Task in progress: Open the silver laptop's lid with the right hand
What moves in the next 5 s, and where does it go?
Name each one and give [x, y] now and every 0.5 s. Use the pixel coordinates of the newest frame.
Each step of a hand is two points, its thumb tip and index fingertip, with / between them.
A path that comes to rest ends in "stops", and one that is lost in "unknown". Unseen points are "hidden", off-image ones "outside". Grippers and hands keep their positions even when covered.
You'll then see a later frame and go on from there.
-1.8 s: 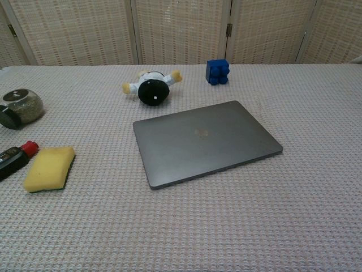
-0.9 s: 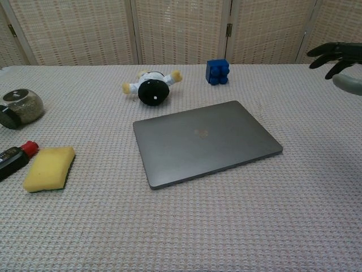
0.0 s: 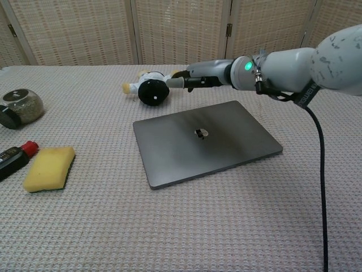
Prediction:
silver laptop: [202, 142] [202, 142] [204, 146] [207, 155] [210, 165] [210, 165] [210, 165] [210, 165] [207, 166] [201, 170] [195, 174]
right robot hand: [167, 83]/[171, 78] [158, 100]/[167, 96] [160, 105]/[169, 103] [163, 111]/[170, 109] [184, 109]/[188, 108] [228, 106]/[227, 106] [251, 116]/[247, 118] [252, 118]/[247, 120] [254, 119]/[249, 121] [250, 118]/[245, 120] [251, 130]/[230, 113]

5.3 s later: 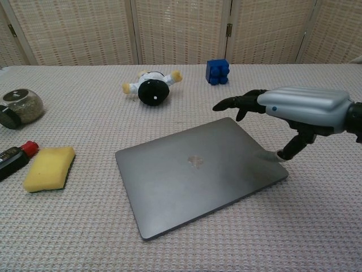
silver laptop: [195, 174] [195, 174] [195, 174] [195, 174] [194, 171] [191, 166] [187, 158] [181, 149] [177, 144] [176, 141] [175, 139]
right robot hand: [257, 154]/[213, 109] [237, 191]/[187, 149] [223, 205]/[176, 166] [220, 210]/[175, 172] [219, 207]/[174, 169] [213, 199]/[170, 164] [204, 186]/[163, 156] [188, 160]/[149, 136] [175, 142]/[138, 118] [173, 135]/[136, 111] [171, 133]/[135, 109]
left robot hand: outside outside outside outside outside outside outside outside [10, 211]/[34, 159] [58, 204]/[94, 160] [89, 193]/[125, 160]

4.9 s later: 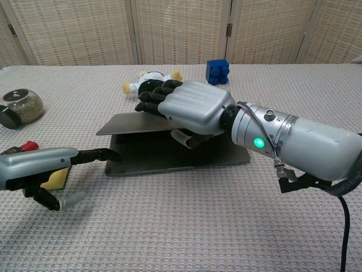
silver laptop: [175, 139] [174, 138] [173, 136] [173, 136] [173, 135] [174, 133] [171, 115] [169, 104] [169, 99] stops
right robot hand: [171, 133]/[135, 109] [170, 133]/[134, 109] [171, 131]/[136, 108] [171, 136]/[136, 115] [173, 135]/[139, 114] [171, 107]/[140, 82] [173, 71]/[145, 46] [180, 45]/[157, 20] [192, 33]/[174, 8] [199, 28]/[184, 5] [211, 20]/[197, 0]
left robot hand: [85, 194]/[122, 160] [106, 188]/[136, 162] [109, 189]/[137, 164] [110, 189]/[138, 164] [110, 189]/[139, 164] [111, 189]/[139, 165] [111, 189]/[138, 166] [111, 190]/[139, 167] [112, 191]/[140, 167] [111, 191]/[139, 167] [100, 177]/[129, 151]

